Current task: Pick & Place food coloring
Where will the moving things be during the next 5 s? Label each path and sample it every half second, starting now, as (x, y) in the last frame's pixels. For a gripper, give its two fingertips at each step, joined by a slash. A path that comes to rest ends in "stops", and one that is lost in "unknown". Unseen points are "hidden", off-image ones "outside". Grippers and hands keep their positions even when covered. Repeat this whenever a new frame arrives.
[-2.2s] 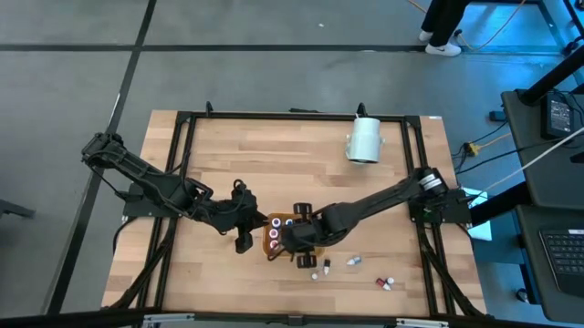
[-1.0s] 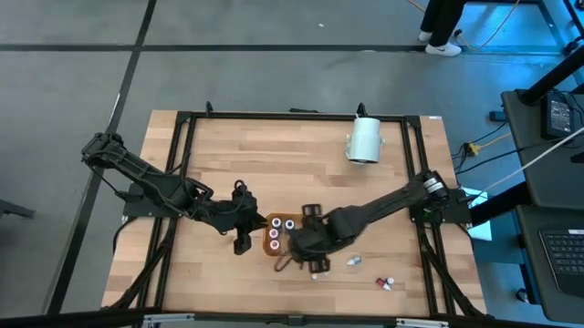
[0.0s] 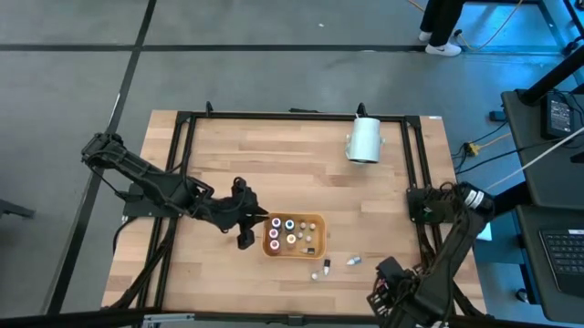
robot's right gripper: (386, 288)/(397, 282) (394, 273)/(405, 269) (388, 269)/(398, 265) (387, 278)/(397, 273) (385, 280)/(397, 274) (384, 282)/(397, 277) (387, 282)/(398, 278) (385, 284)/(392, 281) (389, 281)/(393, 279) (363, 259)/(366, 255) (317, 238)/(319, 234)

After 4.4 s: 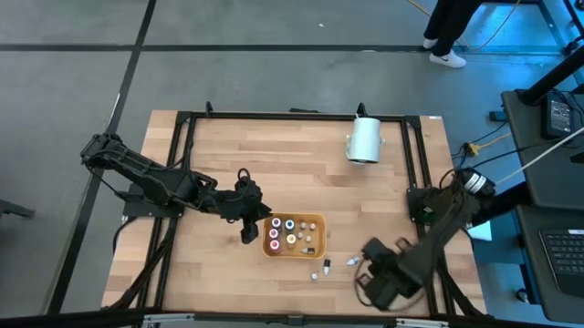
robot's left gripper: (272, 211)/(273, 214) (266, 221)/(266, 224) (261, 225)/(262, 228) (261, 224)/(262, 227) (261, 224)/(262, 227) (260, 224)/(261, 227) (260, 224)/(261, 227) (260, 224)/(261, 227) (260, 224)/(261, 227) (263, 215)/(264, 218) (270, 184)/(271, 187)
robot's right gripper: (375, 265)/(379, 262) (319, 240)/(321, 236) (316, 245)/(317, 240) (315, 247)/(317, 242) (316, 244)/(317, 240) (315, 242)/(316, 238) (316, 244)/(317, 239) (316, 244)/(317, 238) (317, 244)/(318, 238) (329, 236)/(330, 229) (340, 209)/(340, 202)

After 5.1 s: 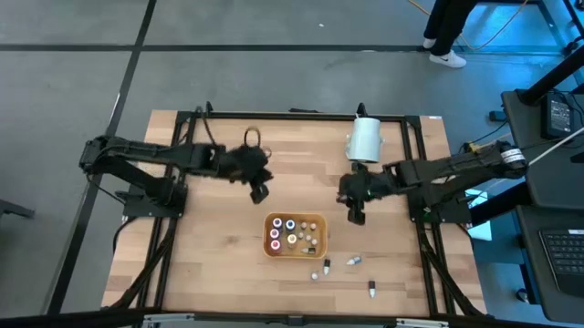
robot's left gripper: (272, 176)/(273, 178) (277, 135)/(277, 138) (275, 131)/(275, 134) (288, 151)/(288, 153) (300, 194)/(300, 198) (299, 210)/(299, 214) (301, 210)/(301, 221) (300, 216)/(300, 229) (300, 216)/(300, 228) (295, 217)/(295, 230) (289, 225)/(288, 238)
robot's right gripper: (338, 202)/(339, 195) (319, 161)/(321, 155) (312, 166)/(313, 160) (323, 199)/(323, 193) (351, 245)/(349, 238) (354, 250)/(353, 243) (354, 246)/(353, 239) (362, 258)/(360, 250) (360, 259)/(358, 246) (349, 262)/(346, 244) (359, 267)/(356, 255)

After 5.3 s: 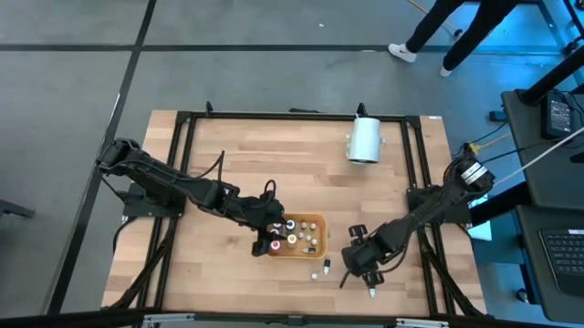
blue food coloring bottle: hidden hidden hidden (317, 228) (304, 223) (302, 222) (302, 222) (301, 221) (306, 222) hidden hidden
robot's left gripper: (288, 226)/(287, 239) (289, 224)/(287, 237) (303, 203)/(302, 218) (306, 215)/(301, 229) (305, 216)/(299, 230) (303, 220)/(301, 225) (303, 221)/(302, 224) (299, 219)/(298, 222) (304, 219)/(303, 222) (315, 240)/(315, 243) (310, 242)/(309, 245)
robot's right gripper: (358, 265)/(356, 256) (357, 260)/(356, 257) (344, 239)/(344, 237) (320, 235)/(319, 233) (306, 228)/(305, 226) (305, 227)/(304, 225) (307, 230)/(304, 225) (324, 202)/(327, 190) (335, 199)/(339, 187) (345, 205)/(349, 193) (346, 208)/(350, 196)

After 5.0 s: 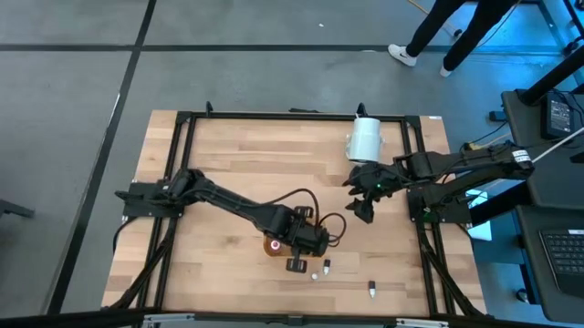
robot's right gripper: (346, 208)/(350, 196) (345, 206)/(349, 193) (345, 205)/(349, 192) (346, 205)/(350, 192) (346, 205)/(350, 192) (346, 205)/(350, 192) (346, 205)/(350, 192) (346, 205)/(350, 192) (348, 208)/(351, 194) (363, 245)/(368, 233) (379, 283)/(392, 276)

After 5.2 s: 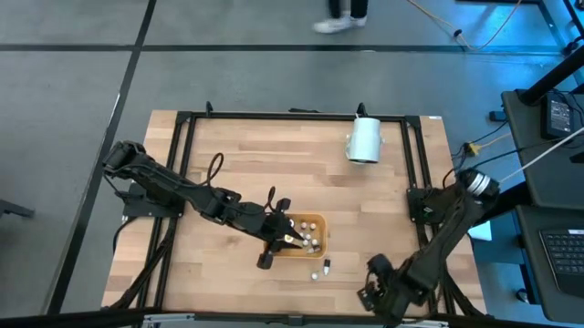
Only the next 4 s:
robot's left gripper: (304, 241)/(302, 248) (303, 244)/(301, 250) (304, 241)/(302, 247) (301, 250)/(298, 256) (308, 224)/(309, 229) (309, 220)/(308, 232) (310, 213)/(310, 226) (312, 217)/(311, 225) (312, 218)/(312, 221)
robot's right gripper: (371, 294)/(385, 287) (366, 293)/(378, 288) (374, 291)/(377, 289) (366, 271)/(368, 268) (334, 223)/(336, 218) (318, 221)/(319, 217) (316, 225)/(316, 220) stops

